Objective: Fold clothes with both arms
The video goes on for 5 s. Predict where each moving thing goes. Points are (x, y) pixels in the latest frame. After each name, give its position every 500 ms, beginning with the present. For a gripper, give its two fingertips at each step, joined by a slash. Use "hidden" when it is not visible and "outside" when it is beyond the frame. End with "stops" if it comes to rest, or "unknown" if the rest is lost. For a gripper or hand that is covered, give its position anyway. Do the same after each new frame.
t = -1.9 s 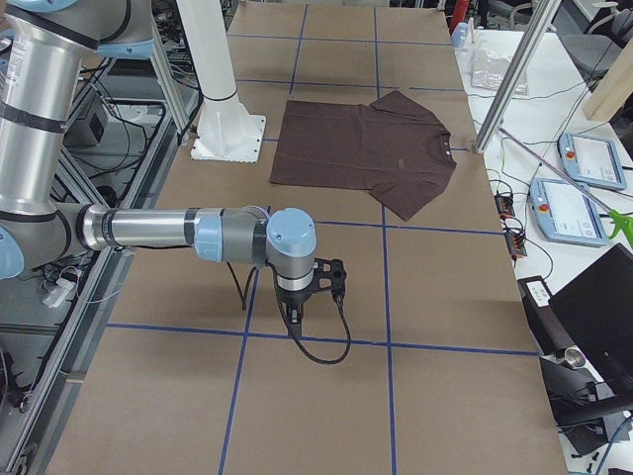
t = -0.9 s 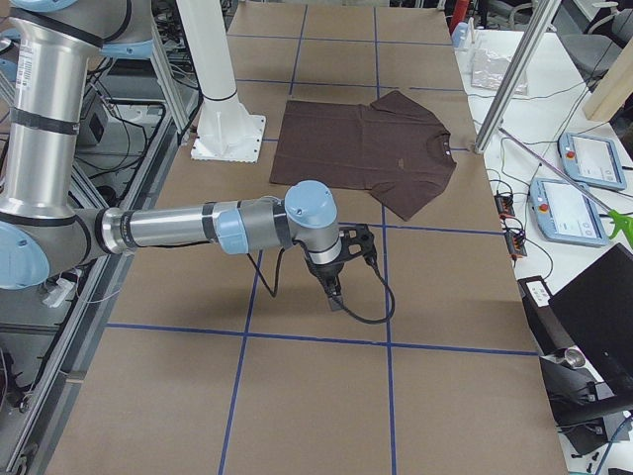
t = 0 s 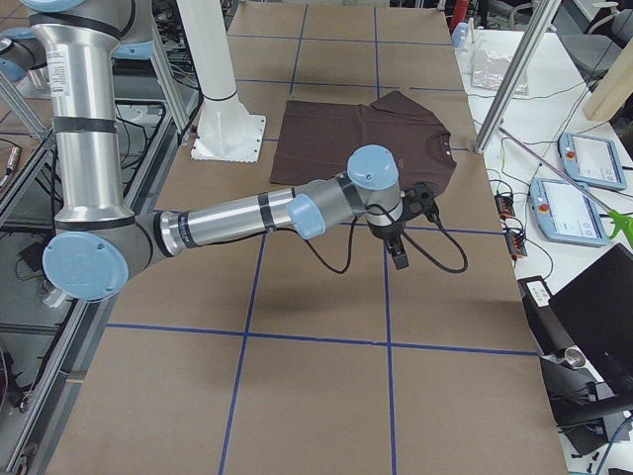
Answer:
robot's right gripper: (389, 232)/(401, 263) (410, 193)/(415, 220) (409, 186)/(410, 207) (403, 198)/(404, 213) (406, 207)/(408, 222) (407, 208)/(408, 222) (406, 210)/(407, 223) (407, 212)/(407, 217) (412, 198)/(412, 198) (411, 171)/(411, 171) (409, 168)/(409, 168)

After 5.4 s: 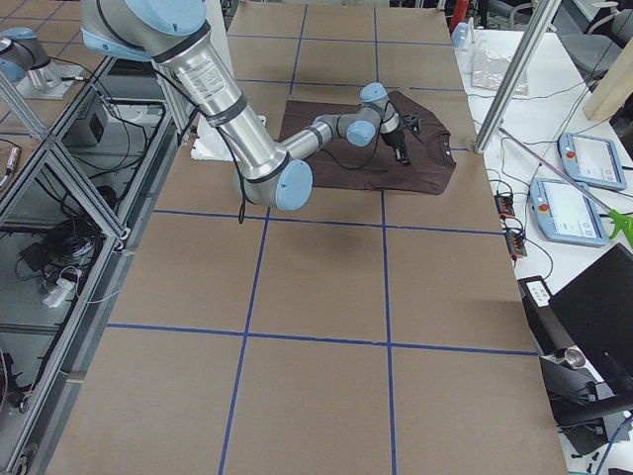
robot's left gripper: outside outside outside outside/(383, 3) (396, 35)/(393, 42) (399, 65)/(399, 71) (397, 81)/(399, 86) (397, 87)/(399, 92) (396, 89)/(397, 94) stops
robot's right gripper: (408, 165)/(408, 165) (413, 151)/(414, 162) (429, 145)/(435, 164) (436, 173)/(447, 197) (430, 208)/(443, 235) (427, 215)/(440, 242) stops

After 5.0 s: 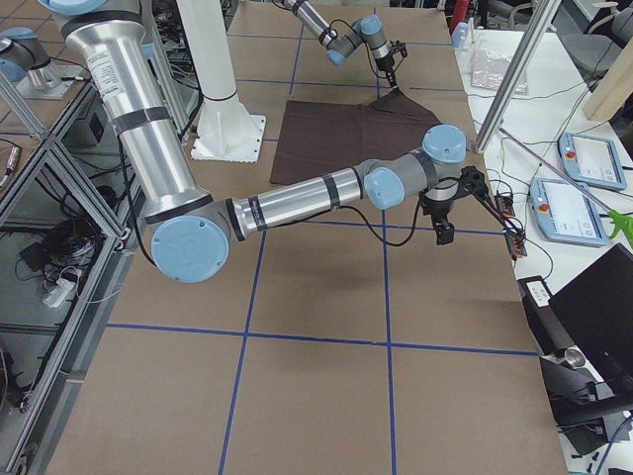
robot's left gripper: (396, 93)/(396, 93) (398, 100)/(398, 100) (395, 115)/(395, 115) (395, 116)/(395, 116) (388, 99)/(388, 108) (373, 84)/(371, 93) (347, 75)/(346, 82) (314, 87)/(316, 93) (293, 97)/(295, 102) (287, 100)/(289, 104) (287, 101)/(288, 105)
robot's right gripper: (427, 215)/(440, 242) (427, 215)/(440, 242) (428, 215)/(440, 242) (427, 213)/(439, 240) (411, 181)/(417, 206) (368, 147)/(365, 169) (315, 145)/(307, 165) (295, 143)/(286, 163) stops

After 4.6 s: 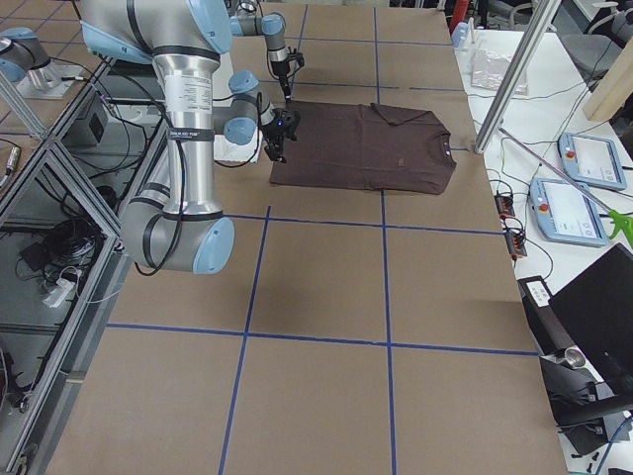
robot's right gripper: (294, 142)/(285, 162) (294, 141)/(285, 162) (294, 141)/(285, 161) (295, 140)/(285, 161) (295, 140)/(285, 161) (292, 141)/(282, 160) (279, 157)/(270, 171) (274, 169)/(266, 182) (273, 174)/(266, 185) (273, 176)/(267, 186) (273, 180)/(271, 183)

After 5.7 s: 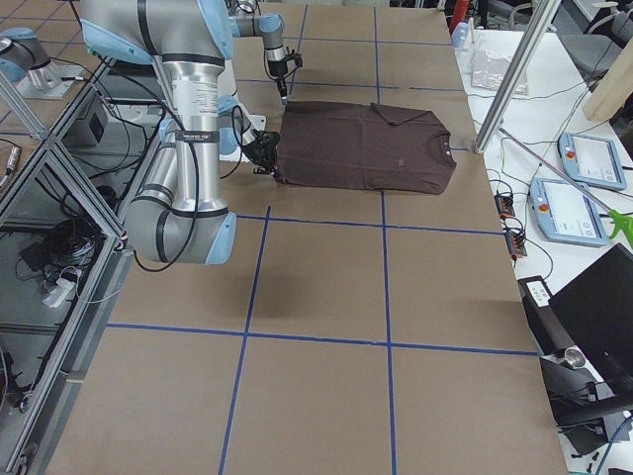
dark brown T-shirt: (363, 147) (347, 138) (347, 136) (357, 137) (363, 137) (368, 140) (371, 140) stops
robot's left gripper: (284, 104)/(284, 104) (271, 73)/(271, 73) (278, 58)/(278, 58) (316, 54)/(316, 54) (348, 55)/(348, 55) (369, 73)/(369, 73) (389, 85)/(389, 85) (396, 93)/(396, 93) (394, 94)/(394, 97) (388, 81)/(387, 92) (358, 84)/(358, 91)
robot's right gripper: (279, 173)/(279, 173) (272, 142)/(272, 142) (279, 124)/(279, 124) (319, 122)/(319, 123) (363, 132)/(363, 132) (394, 145)/(393, 145) (413, 159)/(413, 159) (413, 168)/(413, 168) (408, 174)/(407, 176) (412, 166)/(410, 180) (409, 159)/(408, 176)

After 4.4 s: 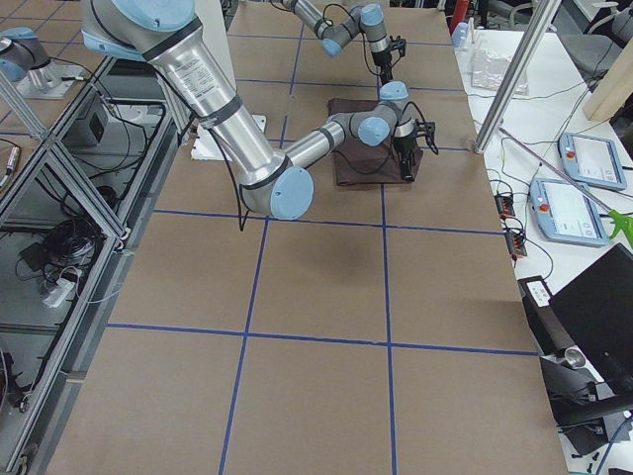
dark brown T-shirt: (374, 142) (374, 142) (374, 142) (374, 142) (374, 142) (376, 138) (382, 131) (389, 126) (396, 123) (401, 121) (403, 121)
robot's left gripper: (390, 83)/(389, 94) (363, 81)/(362, 90) (342, 98)/(343, 101) (336, 102)/(337, 105) (334, 104)/(334, 107) (336, 102)/(336, 102) (370, 88)/(370, 88) (417, 86)/(417, 86) (430, 81)/(430, 84) (433, 56)/(432, 67) (427, 60)/(425, 70)
robot's right gripper: (412, 168)/(410, 180) (409, 159)/(408, 177) (408, 158)/(407, 176) (408, 159)/(407, 177) (408, 160)/(407, 178) (408, 160)/(407, 178) (408, 161)/(406, 178) (408, 157)/(407, 175) (402, 149)/(400, 167) (400, 137)/(396, 152) (399, 142)/(397, 151)

